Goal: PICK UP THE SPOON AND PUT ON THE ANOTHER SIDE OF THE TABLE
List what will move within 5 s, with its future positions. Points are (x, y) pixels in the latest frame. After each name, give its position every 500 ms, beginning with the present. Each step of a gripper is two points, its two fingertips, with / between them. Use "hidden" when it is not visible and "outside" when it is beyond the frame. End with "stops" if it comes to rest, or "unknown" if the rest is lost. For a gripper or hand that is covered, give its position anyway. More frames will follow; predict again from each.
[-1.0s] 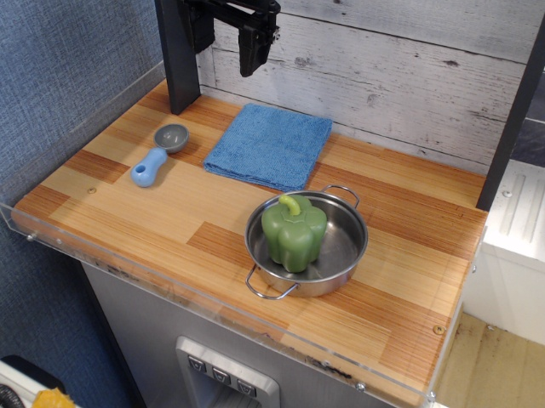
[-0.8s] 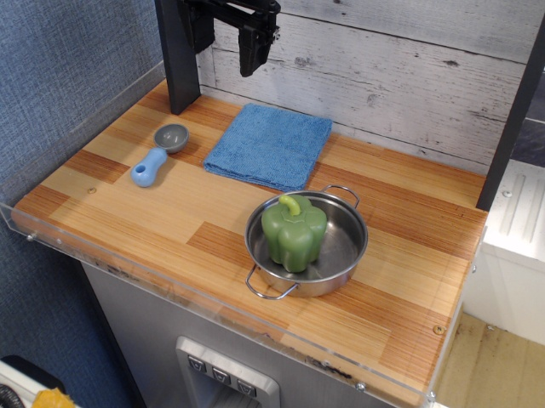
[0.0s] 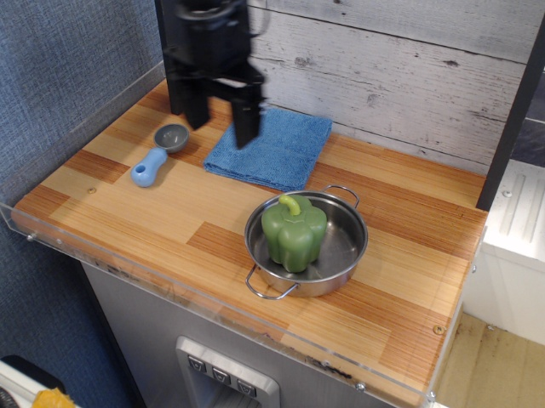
gray spoon with blue handle: (160, 155) (160, 155) (163, 153) (162, 153) (152, 150) (211, 104) (291, 95) (341, 149) (374, 178) (359, 176) (355, 178)
steel pot with two handles: (306, 242) (306, 242) (306, 242) (306, 242) (306, 242) (306, 242) (306, 242) (306, 239) (305, 222) (296, 222) (290, 236)
green bell pepper: (294, 232) (294, 232) (294, 232) (294, 232) (294, 232) (294, 232) (294, 232) (296, 227) (305, 199) (308, 195) (290, 211)
black robot gripper: (196, 127)/(244, 147) (138, 147)/(187, 161) (135, 172)/(185, 184) (138, 170)/(173, 177) (134, 166)/(158, 174) (196, 121)/(221, 131) (276, 112)/(301, 125) (322, 166)/(348, 177) (356, 190)/(383, 201) (338, 188)/(366, 197) (330, 183)/(366, 195)

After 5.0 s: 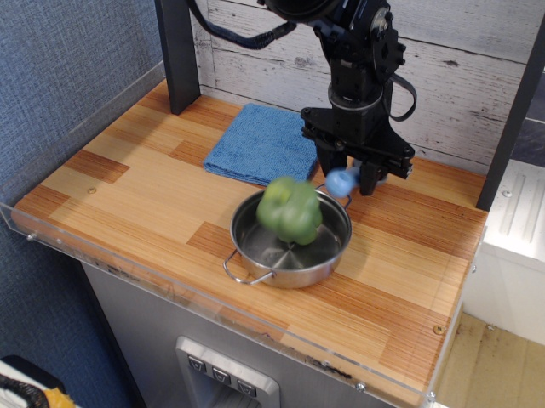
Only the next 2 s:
green bell pepper: (290, 211) (283, 241) stops
black robot gripper: (330, 183)/(366, 195) (317, 159)/(370, 184) (320, 135)/(374, 163) (243, 93)/(292, 123) (219, 83)/(267, 110)

